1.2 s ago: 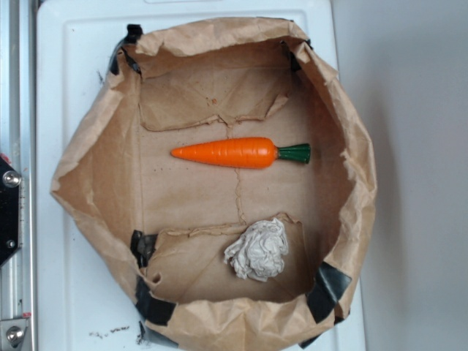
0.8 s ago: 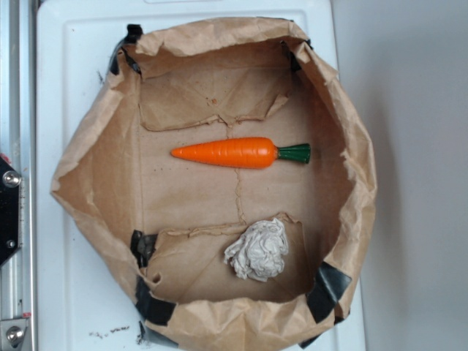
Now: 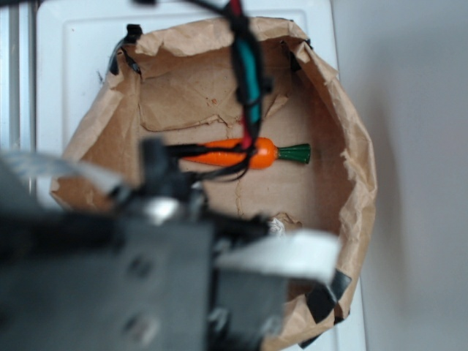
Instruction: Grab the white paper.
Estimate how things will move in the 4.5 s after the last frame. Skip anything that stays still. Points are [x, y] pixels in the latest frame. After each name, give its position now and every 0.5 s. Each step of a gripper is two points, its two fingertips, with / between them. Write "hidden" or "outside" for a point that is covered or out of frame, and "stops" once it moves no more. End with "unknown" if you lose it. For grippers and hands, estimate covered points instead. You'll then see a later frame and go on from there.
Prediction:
robot's right gripper: [200, 219]/[210, 321] [245, 168]/[254, 260] [249, 188]/[251, 269] [244, 247]/[243, 324] [240, 247]/[239, 324] [241, 247]/[240, 323] [260, 235]/[262, 309] [278, 232]/[284, 299] [283, 246]/[288, 297] [271, 217]/[281, 271]

